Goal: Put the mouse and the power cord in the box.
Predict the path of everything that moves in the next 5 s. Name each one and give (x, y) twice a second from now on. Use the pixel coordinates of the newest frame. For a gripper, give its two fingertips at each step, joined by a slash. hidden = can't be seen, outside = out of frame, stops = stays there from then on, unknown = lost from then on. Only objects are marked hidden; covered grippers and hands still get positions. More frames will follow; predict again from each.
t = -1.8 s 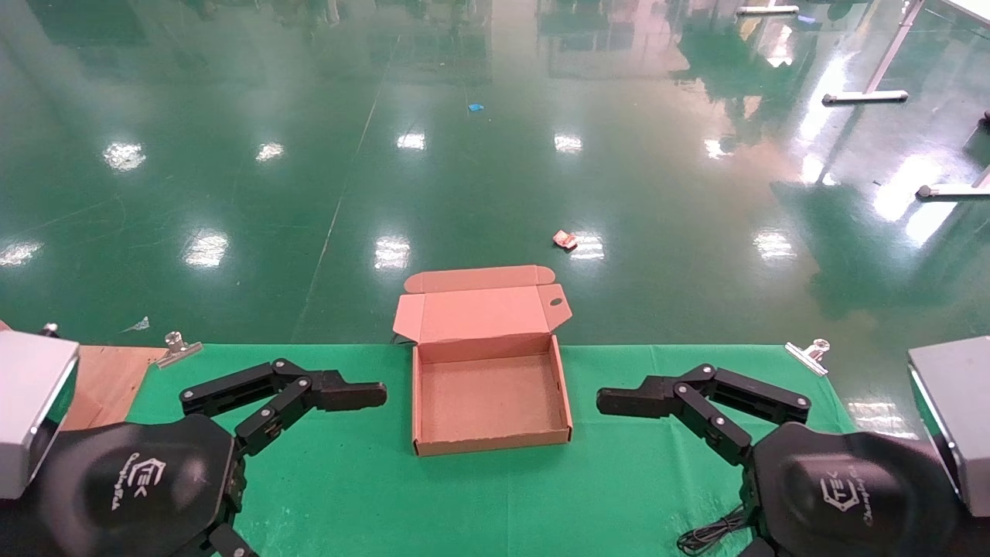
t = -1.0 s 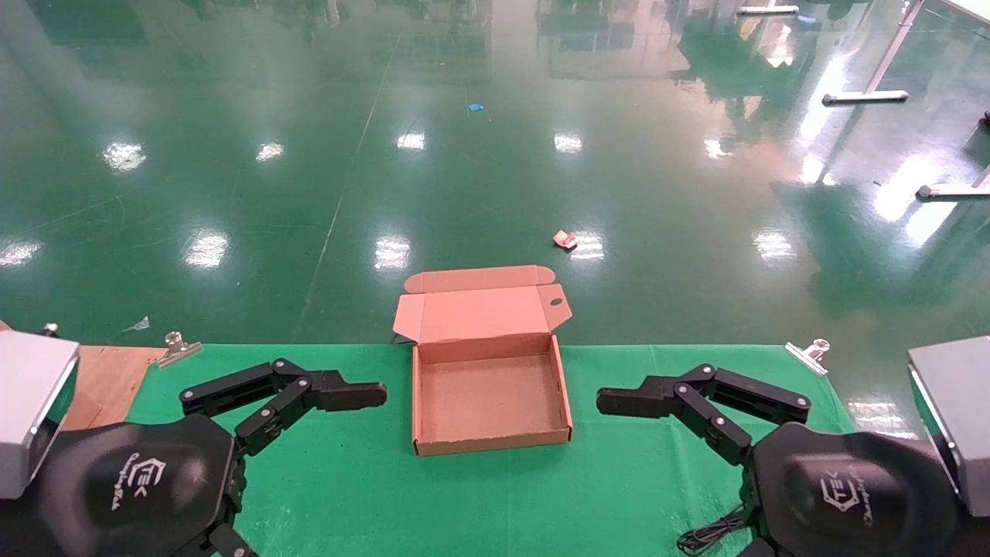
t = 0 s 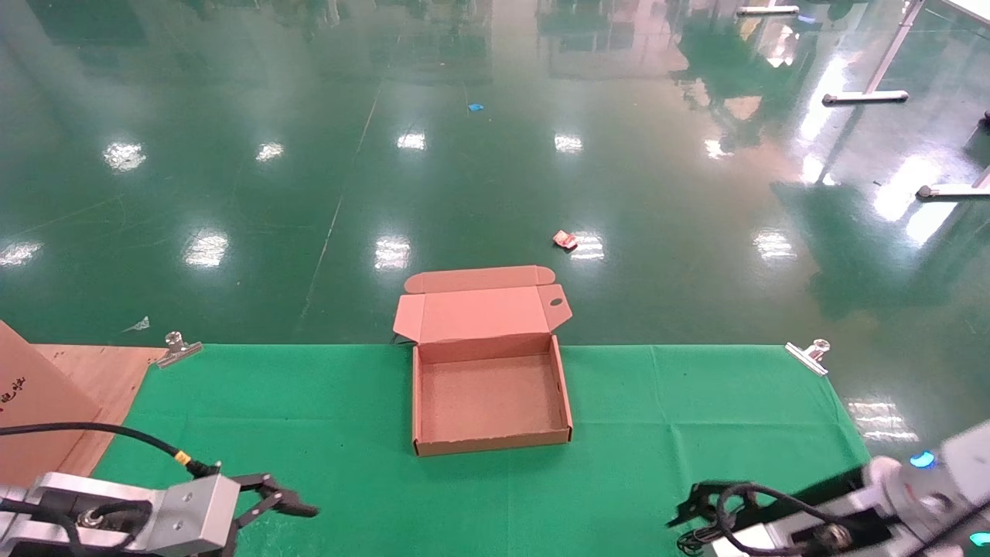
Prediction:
black wired mouse: hidden (851, 538) (851, 538) (851, 538) (851, 538) (851, 538) (849, 538) (821, 517) (705, 409) (615, 326) (615, 353)
bundled black power cord: hidden hidden hidden hidden hidden hidden hidden hidden hidden (380, 270) (418, 262)
robot's left gripper: outside/(309, 527) outside/(239, 545) outside/(225, 542) outside outside outside outside outside (279, 439)/(286, 426) (355, 298)/(362, 284) (394, 278)/(399, 265)
robot's right gripper: outside/(672, 543) outside/(704, 506) outside/(695, 508) outside/(706, 512) outside/(709, 511) outside/(709, 522) outside/(719, 542) (712, 513)/(709, 507) (648, 388)/(646, 383) (598, 285)/(596, 279) (602, 288)/(600, 282)

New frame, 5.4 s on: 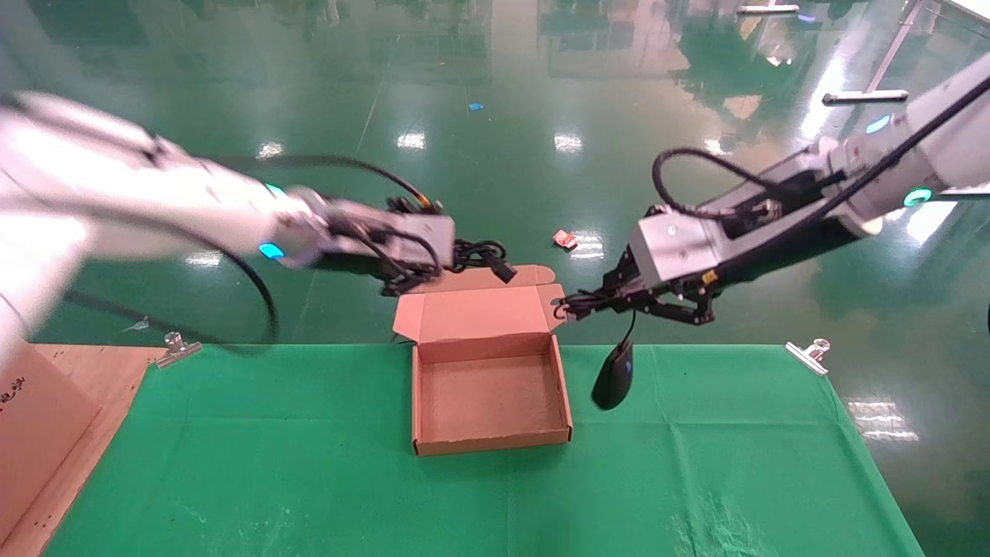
black wired mouse: (613, 376) (629, 408) (635, 417) (607, 406) (573, 388) (513, 372) (504, 367) stops
bundled black power cord: (453, 255) (470, 315) (481, 355) (493, 369) (504, 386) stops
robot's left gripper: (434, 260)/(435, 249) (459, 313)/(460, 303) (473, 358)/(475, 348) (476, 361)/(478, 345) (431, 364)/(434, 328) (335, 379)/(335, 321) (287, 392)/(287, 330) (284, 394)/(284, 332) (289, 395)/(288, 332) (334, 405)/(326, 338) (375, 418)/(361, 343)
robot's right gripper: (606, 320)/(604, 314) (625, 359)/(623, 354) (627, 366)/(625, 361) (601, 361)/(599, 355) (553, 341)/(551, 336) (492, 327)/(490, 322) (479, 368)/(477, 363) (500, 386)/(499, 382) (499, 394)/(495, 380) (483, 446)/(483, 404) (477, 476)/(490, 407)

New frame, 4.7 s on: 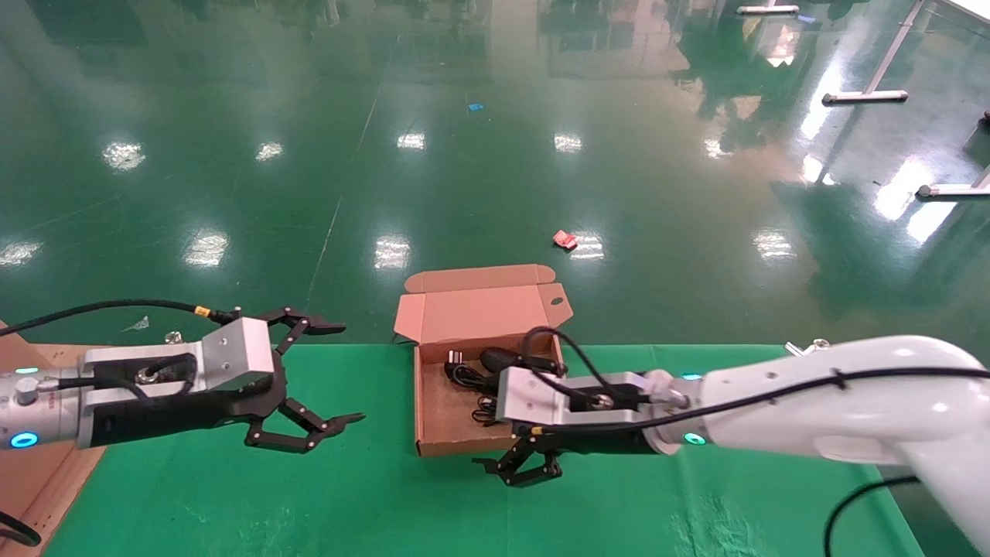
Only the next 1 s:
robot's left gripper: (353, 409)/(342, 340) (384, 426)/(369, 346) (389, 469)/(378, 367)
robot's right gripper: (477, 462)/(482, 408) (483, 480)/(500, 404) (532, 505)/(548, 406)

